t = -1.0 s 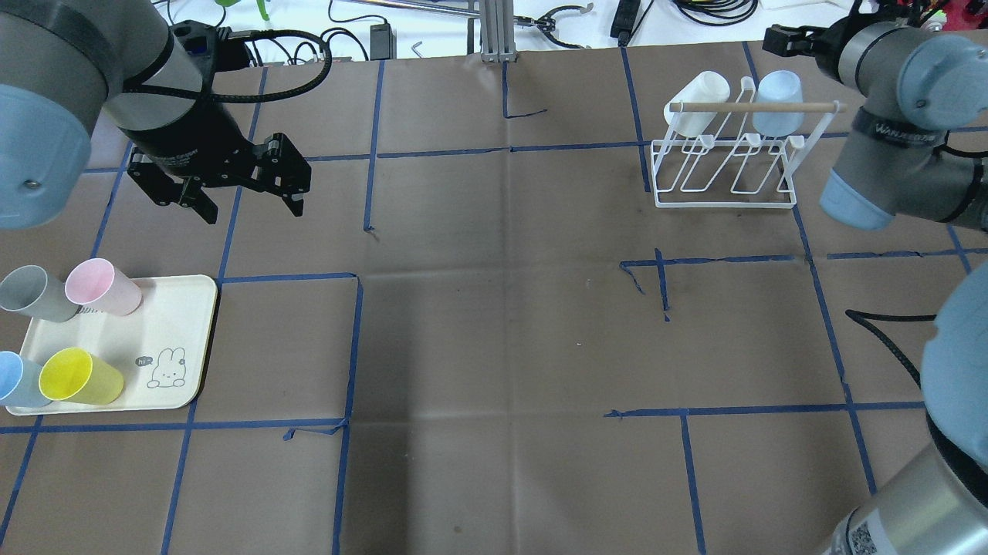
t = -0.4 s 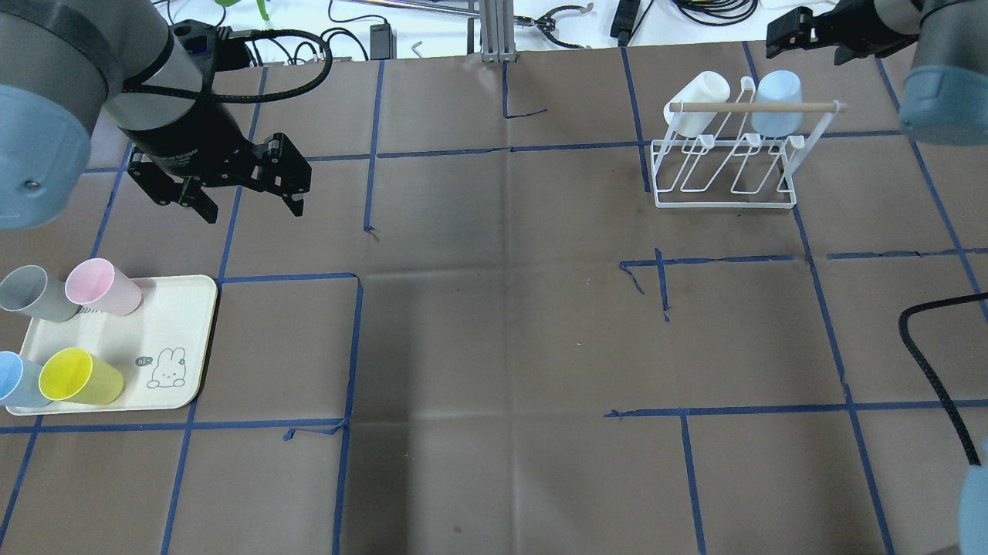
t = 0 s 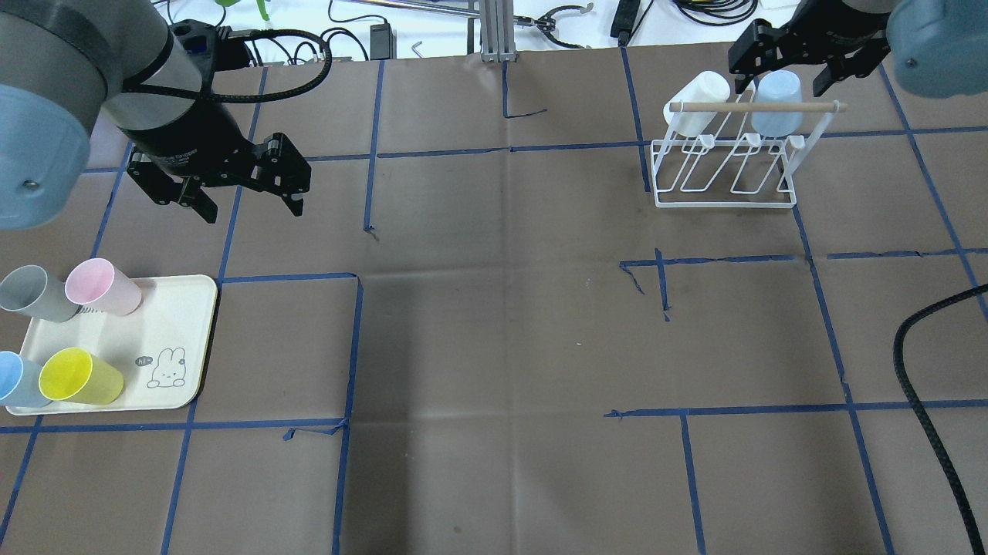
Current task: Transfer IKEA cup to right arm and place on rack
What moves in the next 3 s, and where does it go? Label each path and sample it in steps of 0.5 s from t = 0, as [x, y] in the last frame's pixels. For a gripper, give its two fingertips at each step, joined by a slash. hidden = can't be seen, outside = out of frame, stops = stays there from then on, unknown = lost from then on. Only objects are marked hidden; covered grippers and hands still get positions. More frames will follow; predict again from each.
robot's right gripper: [739, 88]/[810, 91] [660, 133]/[738, 134] [651, 162]/[733, 161] [649, 170]/[732, 170] [643, 171]/[724, 172] stops

